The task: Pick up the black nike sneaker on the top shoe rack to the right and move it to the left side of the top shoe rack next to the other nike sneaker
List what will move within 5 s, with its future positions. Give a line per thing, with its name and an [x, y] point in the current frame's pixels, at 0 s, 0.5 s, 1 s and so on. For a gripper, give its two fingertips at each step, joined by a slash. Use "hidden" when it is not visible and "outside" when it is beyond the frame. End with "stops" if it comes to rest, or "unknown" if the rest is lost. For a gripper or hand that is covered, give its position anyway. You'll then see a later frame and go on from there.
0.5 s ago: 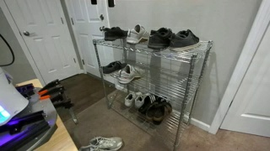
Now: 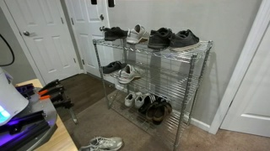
black Nike sneaker: [162, 39] [162, 39] [162, 39] [162, 39] [162, 39] [162, 39] [162, 39] [161, 39] [162, 35] [161, 20] [147, 10]
gripper: [111, 7]/[95, 5] [123, 2]/[108, 5] [140, 9]/[127, 13] [152, 16]/[140, 19] [156, 25]/[144, 26] [156, 34]/[144, 33] [154, 38]/[144, 37] [152, 39]/[148, 38] [152, 36]/[151, 36] [149, 19]/[147, 18] [134, 7]/[133, 7]

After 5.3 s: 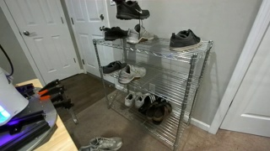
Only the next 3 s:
black Nike sneaker: [131, 11] [121, 14] [120, 19] [120, 25] [119, 31] [119, 34] [119, 34]
gripper: [121, 9]/[119, 9] [108, 12]/[107, 12] [111, 21]/[110, 21] [110, 29]/[109, 29] [112, 29]/[111, 29] [116, 27]/[111, 27] [117, 21]/[109, 22]

